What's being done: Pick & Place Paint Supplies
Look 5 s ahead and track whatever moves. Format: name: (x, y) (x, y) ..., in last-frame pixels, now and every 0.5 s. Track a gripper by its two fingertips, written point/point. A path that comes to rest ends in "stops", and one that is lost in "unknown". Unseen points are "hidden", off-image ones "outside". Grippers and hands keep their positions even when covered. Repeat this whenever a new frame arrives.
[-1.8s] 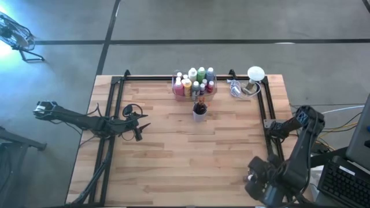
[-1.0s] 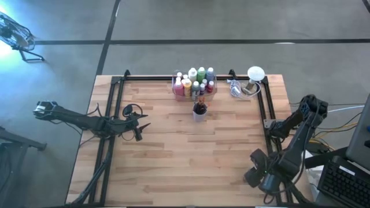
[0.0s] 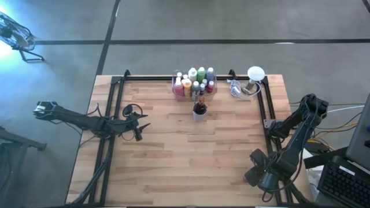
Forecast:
dark blue paint bottle with white cap: hidden hidden hidden (234, 129) (223, 97) (215, 86) (211, 86) (208, 87) (205, 89) (203, 91) (203, 91)
robot's right gripper: (255, 172)/(260, 169) (257, 173)/(260, 171) (255, 164)/(258, 161) (239, 132)/(242, 129) (225, 97)/(227, 94) (217, 87)/(219, 84) (214, 86)/(216, 83) (212, 89)/(213, 86) (209, 93)/(210, 90) (205, 92)/(207, 89) (205, 92)/(206, 88)

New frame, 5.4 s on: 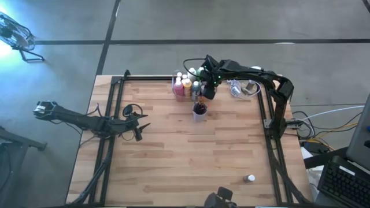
robot's right gripper: (204, 91)/(206, 87) (206, 90)/(207, 86) (219, 97)/(220, 93) (233, 130)/(234, 126) (243, 174)/(246, 168) (249, 180)/(253, 173) (251, 181)/(256, 175) (251, 182)/(256, 176) (251, 182)/(256, 176) (250, 180)/(254, 176) (250, 180)/(252, 177)

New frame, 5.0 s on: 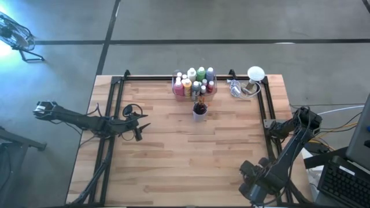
brown paint bottle with white cap: (248, 179) (240, 173) (226, 160) (225, 134) (221, 106) (217, 93) (214, 90) (211, 87) (210, 89) (210, 91) hidden
robot's right gripper: (250, 180)/(252, 177) (244, 176)/(246, 172) (234, 163)/(235, 159) (231, 144)/(232, 140) (224, 108)/(226, 104) (220, 90)/(221, 87) (214, 85)/(215, 82) (214, 85)/(215, 82) (212, 89)/(213, 86) (209, 92)/(211, 89) (209, 92)/(210, 89)

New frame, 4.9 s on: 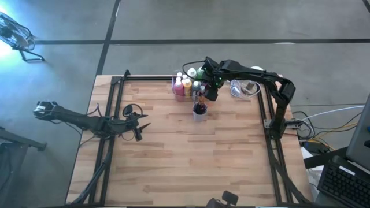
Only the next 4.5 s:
robot's right gripper: (209, 92)/(210, 89) (208, 93)/(210, 90) (208, 93)/(210, 89) (208, 93)/(210, 88) (211, 89)/(213, 83) (216, 94)/(215, 91) (233, 90)/(233, 88) (240, 91)/(239, 89) (235, 92)/(234, 88) (229, 93)/(227, 89)

